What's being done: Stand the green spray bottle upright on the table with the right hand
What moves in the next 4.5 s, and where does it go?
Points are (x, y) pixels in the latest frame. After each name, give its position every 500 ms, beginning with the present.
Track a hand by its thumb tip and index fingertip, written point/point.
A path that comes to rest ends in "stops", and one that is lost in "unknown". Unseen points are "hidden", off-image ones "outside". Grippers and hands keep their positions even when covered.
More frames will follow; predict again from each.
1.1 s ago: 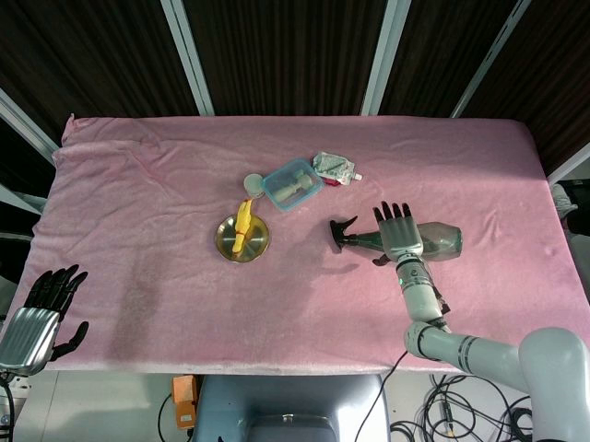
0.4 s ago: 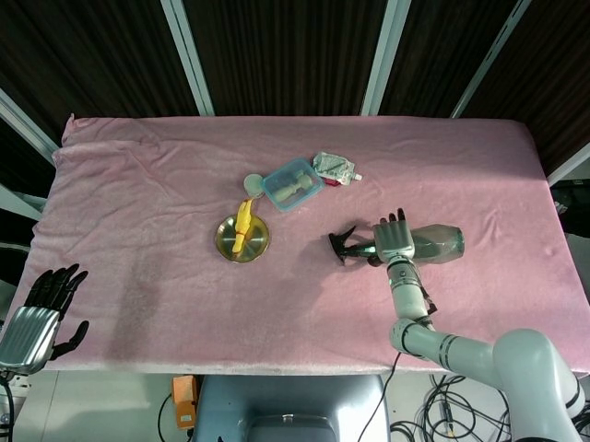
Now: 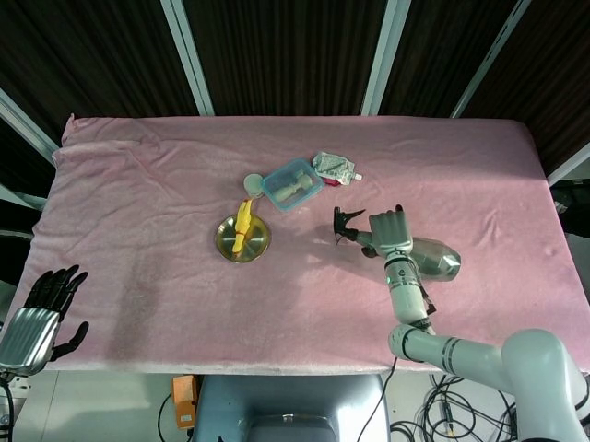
green spray bottle: (405, 250) (367, 229) (364, 224) (363, 227) (365, 225) (364, 225) (369, 225) (367, 225) (354, 228) (351, 229)
right robot hand: (364, 250)/(373, 227) (341, 227)/(356, 201) (357, 213)/(373, 199) (359, 213)/(376, 199) (358, 220)/(375, 184) (357, 227)/(376, 182) (363, 234)/(383, 183) (362, 239)/(380, 183) (359, 245)/(374, 186) (390, 266)/(401, 205)

